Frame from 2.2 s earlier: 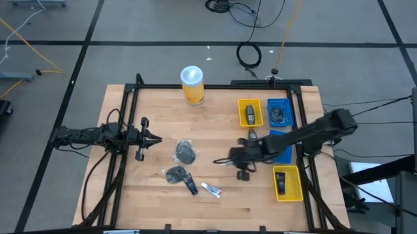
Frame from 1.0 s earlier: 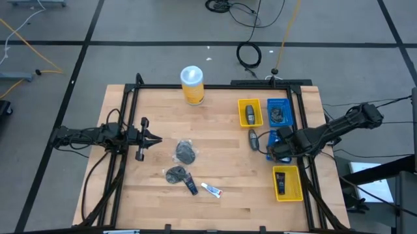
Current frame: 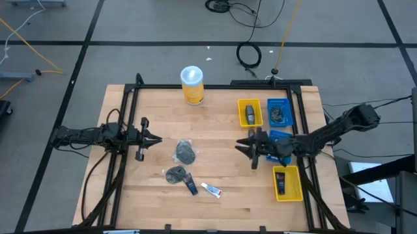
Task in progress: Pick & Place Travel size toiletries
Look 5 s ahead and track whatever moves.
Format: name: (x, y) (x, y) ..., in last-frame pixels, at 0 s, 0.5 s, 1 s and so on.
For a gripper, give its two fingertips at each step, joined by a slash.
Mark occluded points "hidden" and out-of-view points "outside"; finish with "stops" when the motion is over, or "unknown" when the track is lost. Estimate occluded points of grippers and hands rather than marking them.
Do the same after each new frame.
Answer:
gray item in plastic wrap: (186, 153) (186, 153) (186, 153) (185, 153) (185, 154) (198, 148) (216, 141) (216, 149) (217, 157) (219, 156) (220, 158)
robot's right gripper: (235, 146)/(236, 141) (221, 160)/(223, 150) (201, 163)/(203, 152) (191, 155)/(194, 146) (192, 155)/(193, 151) (199, 151)/(199, 151) (228, 127)/(228, 127) (223, 155)/(223, 154) (220, 173)/(219, 166) (213, 152)/(215, 143) (218, 153)/(218, 148)

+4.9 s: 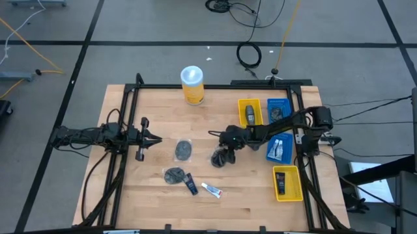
gray item in plastic wrap: (220, 158) (223, 160) hidden hidden hidden hidden hidden (279, 116) stops
robot's right gripper: (218, 153)/(218, 147) (222, 151)/(222, 151) (259, 119)/(259, 119) (274, 107)/(274, 107) (274, 109)/(274, 109) (275, 108)/(273, 105) (272, 96)/(273, 89) (245, 123)/(249, 115) (240, 153)/(244, 142) (247, 144)/(256, 134) (247, 145)/(254, 137)

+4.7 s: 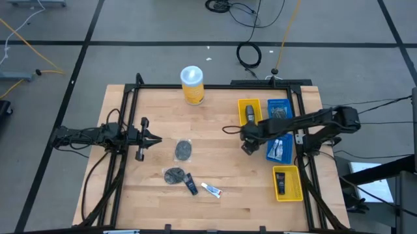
robot's right gripper: (248, 144)/(256, 135) (248, 144)/(253, 138) (245, 144)/(250, 139) (244, 151)/(251, 141) (243, 148)/(247, 142) (235, 132)/(241, 127) (244, 112)/(251, 109) (242, 116)/(250, 112) (237, 111)/(245, 106) (219, 143)/(222, 132) (212, 190)/(209, 178)

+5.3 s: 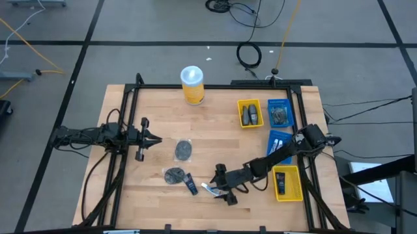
white toothpaste tube: (212, 190) (212, 187) (213, 185) (222, 175) (231, 166) hidden hidden (281, 151) hidden hidden hidden
robot's right gripper: (213, 197)/(209, 183) (211, 193)/(209, 180) (212, 190)/(211, 181) (220, 177)/(220, 174) (249, 162)/(249, 161) (285, 146)/(285, 146) (285, 146)/(288, 145) (266, 146)/(270, 143) (250, 163)/(251, 161) (261, 162)/(261, 162) (249, 160)/(249, 160)

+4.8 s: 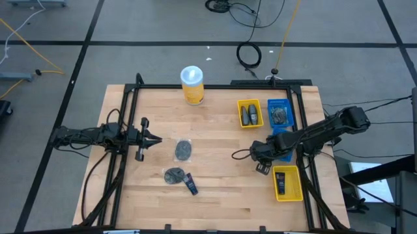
robot's right gripper: (261, 159)/(261, 159) (241, 156)/(241, 155) (264, 144)/(270, 138) (268, 139)/(276, 134) (266, 142)/(269, 139) (269, 142)/(270, 141) (267, 138)/(272, 135) (256, 136)/(259, 133) (261, 133)/(261, 133) (264, 128)/(264, 128) (267, 128)/(267, 128)

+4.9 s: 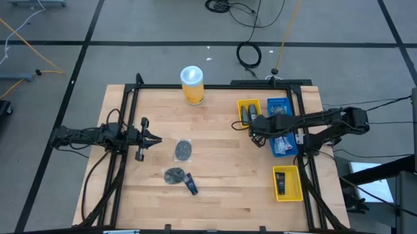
dark navy tube: (190, 184) (190, 184) (190, 184) (190, 184) (190, 183) (191, 181) (191, 179) (195, 177) hidden (285, 178) (285, 176)
robot's right gripper: (266, 128)/(266, 128) (261, 125)/(261, 125) (222, 145)/(222, 145) (204, 175)/(202, 168) (192, 188)/(192, 174) (190, 192)/(193, 178) (193, 188)/(196, 176) (197, 180)/(198, 175) (250, 181)/(253, 177) (292, 182)/(298, 182) (291, 179)/(297, 178)

